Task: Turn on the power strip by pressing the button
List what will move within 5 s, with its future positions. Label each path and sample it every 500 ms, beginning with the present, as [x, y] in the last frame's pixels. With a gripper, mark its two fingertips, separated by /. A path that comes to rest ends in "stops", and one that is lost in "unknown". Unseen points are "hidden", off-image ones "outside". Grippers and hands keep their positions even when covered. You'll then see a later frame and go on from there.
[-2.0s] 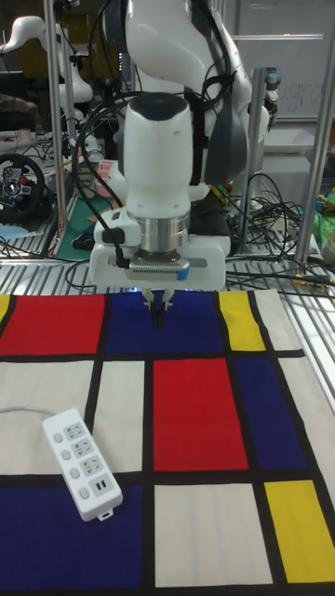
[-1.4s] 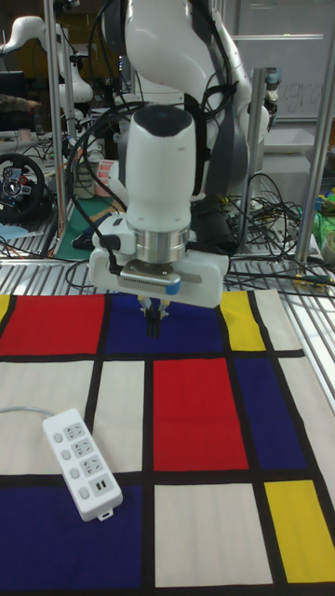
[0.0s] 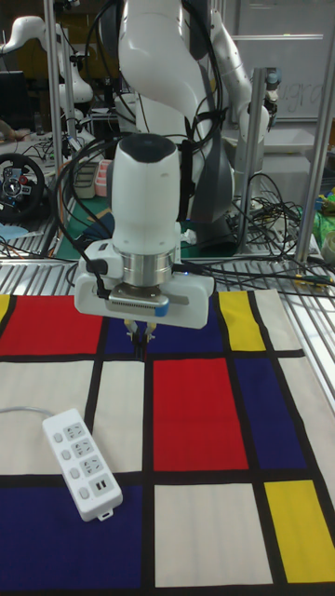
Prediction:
robot gripper: [137, 359]/[143, 359] [137, 358]/[144, 359] [137, 358]/[144, 358] [138, 358]/[144, 358] [137, 358]/[144, 358] [137, 358]/[143, 359] [131, 365]/[137, 366] [122, 378]/[128, 378] [114, 388]/[121, 388] [109, 403]/[116, 403] [104, 418]/[111, 419]

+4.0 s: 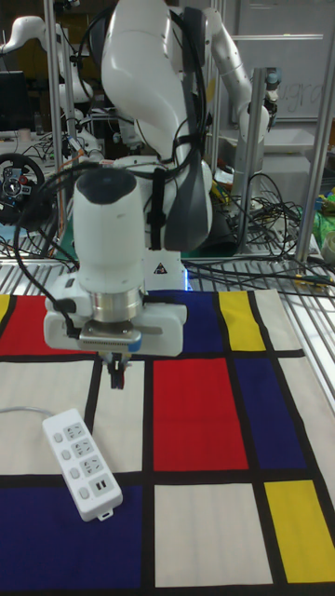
robot gripper: [114, 388]/[121, 388] [109, 403]/[116, 403] [104, 418]/[111, 419] [100, 428]/[108, 428] [100, 429]/[107, 430] [99, 430]/[106, 431] [96, 432]/[104, 433] [86, 442]/[93, 442] [77, 449]/[84, 449] [76, 461]/[83, 462] [75, 473]/[82, 474]

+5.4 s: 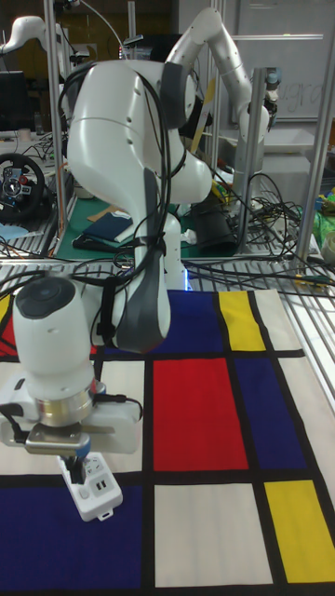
robot gripper: [74, 482]/[82, 483] [76, 487]/[83, 487] [77, 491]/[84, 491] [74, 492]/[81, 493] stops

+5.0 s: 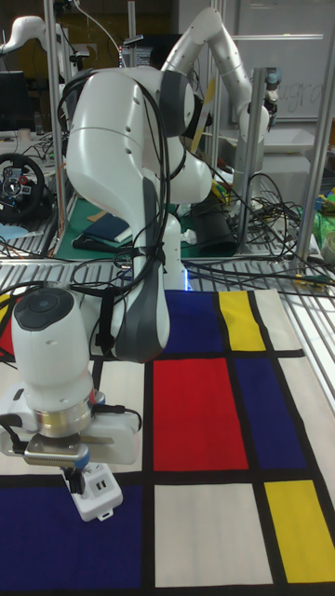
robot gripper: [74, 492]/[81, 493] [74, 492]/[81, 493] [74, 492]/[81, 493] [74, 492]/[81, 493] [74, 492]/[81, 493] [74, 492]/[81, 493] [74, 492]/[82, 493] [75, 492]/[83, 493] [76, 492]/[84, 493] [78, 497]/[85, 498] [80, 497]/[87, 498]

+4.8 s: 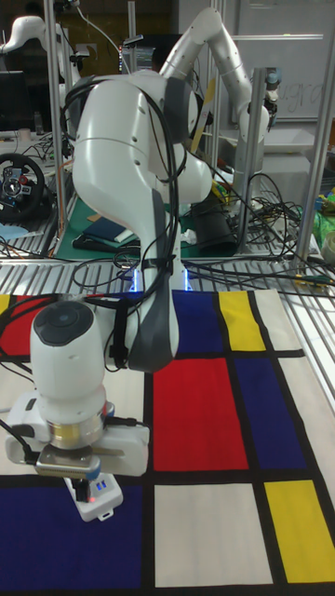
robot gripper: [79, 500]/[86, 501] [81, 491]/[88, 493] [83, 483]/[90, 484] [84, 476]/[91, 477] [71, 482]/[79, 484] [59, 489]/[66, 490] [62, 486]/[70, 487] [64, 485]/[71, 486] [55, 484]/[79, 488] [42, 483]/[93, 489] [39, 482]/[96, 490]

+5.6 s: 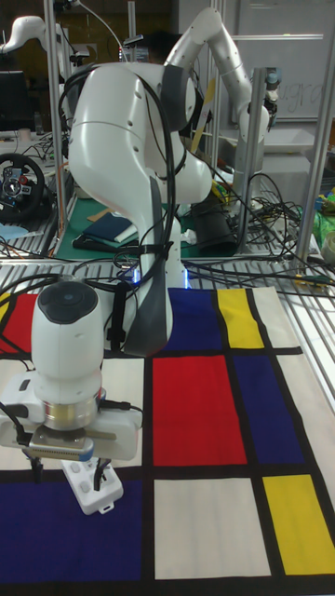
robot gripper: [37, 482]/[97, 490] [33, 484]/[93, 490] [29, 486]/[87, 490] [30, 487]/[88, 490] [30, 488]/[88, 489] [30, 488]/[88, 489] [27, 483]/[84, 486] [24, 480]/[82, 484] [24, 481]/[81, 486] [23, 482]/[81, 488] [23, 483]/[81, 489]

